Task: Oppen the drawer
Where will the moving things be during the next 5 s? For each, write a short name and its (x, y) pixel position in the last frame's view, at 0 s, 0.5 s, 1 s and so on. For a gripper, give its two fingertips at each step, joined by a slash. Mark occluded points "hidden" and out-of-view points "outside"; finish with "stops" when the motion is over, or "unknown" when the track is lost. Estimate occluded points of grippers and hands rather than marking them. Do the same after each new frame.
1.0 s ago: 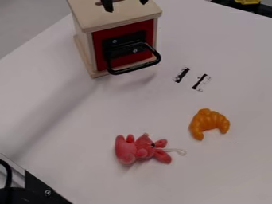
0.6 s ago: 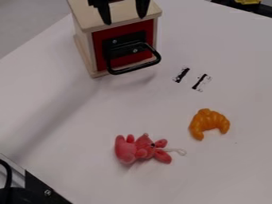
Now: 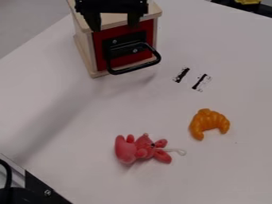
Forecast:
red-fronted wooden drawer with black handle: (124, 46) (124, 46) (124, 46) (124, 46) (124, 46) (125, 48) (127, 52) (130, 56) (134, 61) (136, 64) (137, 66)
black robot gripper: (96, 31)/(133, 27) (106, 44)/(139, 55) (116, 48)/(143, 70) (121, 53)/(143, 76) (127, 58)/(144, 81) (130, 76)/(139, 86) (135, 83)/(139, 89) (139, 88)/(144, 95) (147, 97)/(152, 104) (150, 103)/(155, 112) (151, 100)/(159, 116)

